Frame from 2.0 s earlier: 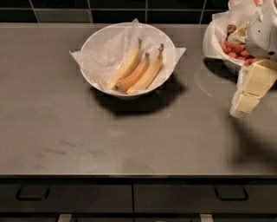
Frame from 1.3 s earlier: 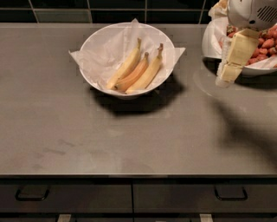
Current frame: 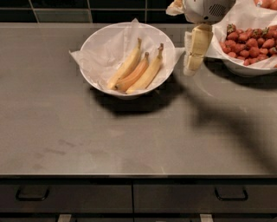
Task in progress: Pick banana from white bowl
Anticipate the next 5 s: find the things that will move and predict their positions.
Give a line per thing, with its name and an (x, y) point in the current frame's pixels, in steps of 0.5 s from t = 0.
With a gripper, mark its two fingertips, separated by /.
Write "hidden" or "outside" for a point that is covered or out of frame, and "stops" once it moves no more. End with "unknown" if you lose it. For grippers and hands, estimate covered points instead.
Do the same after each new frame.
robot gripper: (188, 73)/(168, 12) (179, 71)/(158, 16) (169, 68)/(149, 21) (162, 66)/(142, 25) (158, 65)/(140, 29) (152, 64)/(137, 35) (150, 67)/(137, 41) (151, 71)/(136, 44) (151, 74)/(136, 48) (153, 78)/(137, 53) (155, 82)/(138, 59)

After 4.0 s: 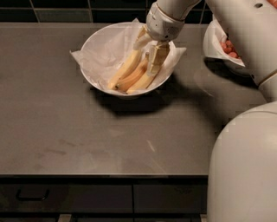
robot gripper: (151, 74)/(136, 48) (153, 78)/(137, 53) (155, 82)/(138, 59) (155, 83)/(140, 62) (155, 82)/(142, 60) (156, 78)/(142, 55) (157, 71)/(143, 47) (158, 69)/(144, 43) (156, 73)/(144, 48) (154, 76)/(143, 55) (151, 80)/(142, 61)

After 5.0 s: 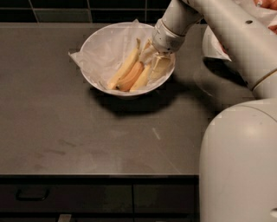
yellow banana: (147, 74) (147, 74) (146, 74) (146, 74) (145, 75) (145, 76) (146, 77) (150, 75) (155, 69) (158, 65) (159, 62)
robot gripper: (151, 80)/(142, 61) (150, 81)/(142, 63) (149, 82)/(142, 65) (148, 83)/(141, 66) (145, 80)/(140, 67) (144, 79)/(141, 69) (145, 76)/(142, 70) (146, 70)/(144, 66) (148, 60)/(145, 58) (150, 53)/(147, 51) (150, 47)/(147, 46)

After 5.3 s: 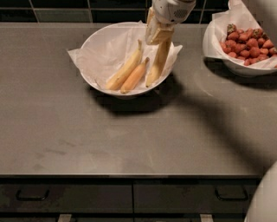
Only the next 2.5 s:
yellow banana: (160, 59) (159, 55) (161, 51) (163, 52) (168, 57) (175, 63)
robot gripper: (151, 44)/(147, 42) (149, 39)/(146, 37) (150, 34)/(146, 32) (152, 33)/(148, 32) (157, 36)/(153, 34) (163, 42)/(158, 40)

